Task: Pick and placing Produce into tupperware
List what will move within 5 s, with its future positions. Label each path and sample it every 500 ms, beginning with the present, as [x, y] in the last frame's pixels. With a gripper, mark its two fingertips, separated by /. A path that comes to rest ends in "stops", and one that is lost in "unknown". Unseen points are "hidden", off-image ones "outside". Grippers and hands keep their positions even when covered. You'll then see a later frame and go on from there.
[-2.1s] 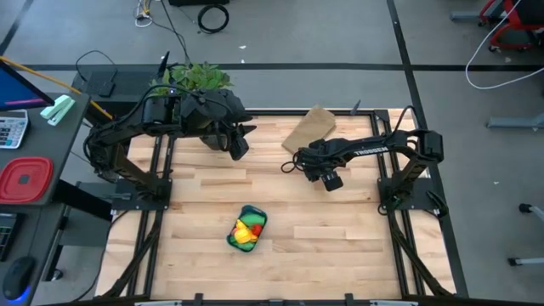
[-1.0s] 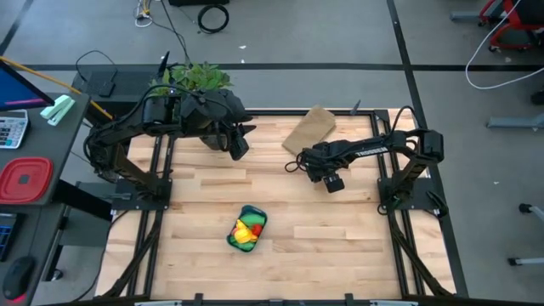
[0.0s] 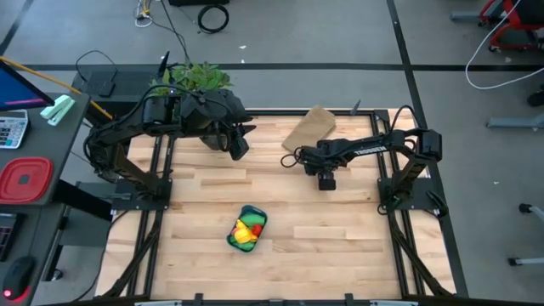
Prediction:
red toy strawberry: hidden hidden hidden [261, 209] [252, 217] [252, 220] [248, 221] [245, 222] stops
robot's left gripper: [252, 119]/[255, 126] [252, 119]/[255, 126] [252, 119]/[255, 126] [252, 119]/[255, 126] [252, 119]/[255, 126] [252, 119]/[255, 126] [252, 119]/[255, 126] [251, 123]/[254, 130] [213, 152]/[216, 159] [181, 150]/[184, 156] [239, 163]/[241, 170]
robot's right gripper: [322, 173]/[322, 164] [311, 184]/[311, 174] [269, 199]/[269, 187] [257, 215]/[257, 202] [248, 224]/[248, 212] [249, 226]/[249, 214] [249, 225]/[248, 210] [269, 215]/[269, 198] [335, 192]/[333, 174] [348, 196]/[345, 180] [347, 203]/[341, 186]

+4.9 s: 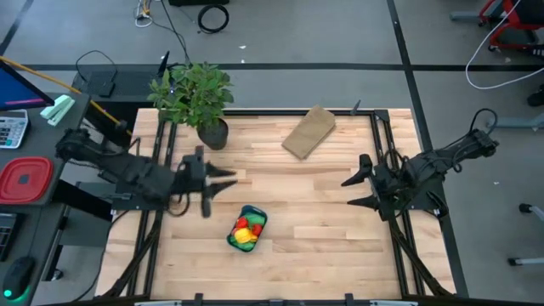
robot's left gripper: [235, 173]/[236, 180] [215, 148]/[215, 155] [206, 161]/[206, 167] [214, 171]/[215, 177] [206, 161]/[207, 167] [201, 160]/[202, 166] [206, 165]/[207, 170] [206, 165]/[207, 171] [209, 169]/[210, 174] stops
robot's right gripper: [347, 203]/[341, 186] [355, 196]/[349, 179] [362, 192]/[355, 177] [361, 193]/[355, 177] [361, 190]/[356, 174] [361, 188]/[357, 171] [353, 193]/[349, 177] [347, 198]/[342, 184] [346, 198]/[341, 183] [344, 200]/[340, 185] [341, 202]/[338, 186]

